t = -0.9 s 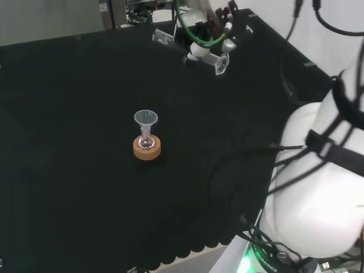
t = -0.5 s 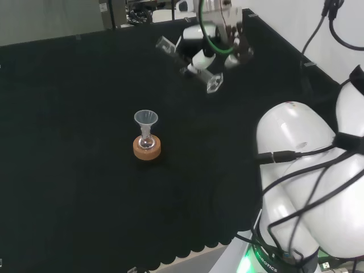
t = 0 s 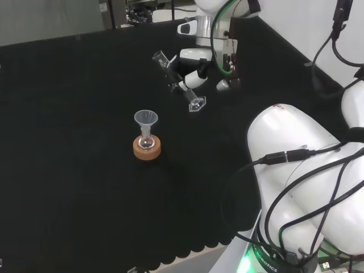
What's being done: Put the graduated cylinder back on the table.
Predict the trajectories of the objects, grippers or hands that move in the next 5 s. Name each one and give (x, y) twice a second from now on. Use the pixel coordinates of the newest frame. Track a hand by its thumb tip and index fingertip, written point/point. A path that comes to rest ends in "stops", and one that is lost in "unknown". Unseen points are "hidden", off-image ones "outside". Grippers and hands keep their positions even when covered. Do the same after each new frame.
clear glass graduated cylinder: (179, 81) (173, 80) (166, 78) (161, 81) stops
white and black robot hand: (173, 88)/(168, 69) (168, 86)/(163, 69) (161, 84)/(158, 69) (155, 86)/(152, 73) (153, 88)/(150, 77) (154, 90)/(151, 79) (155, 91)/(152, 80) (154, 91)/(148, 78) (156, 89)/(149, 70) (162, 83)/(156, 59) (174, 70)/(172, 42)

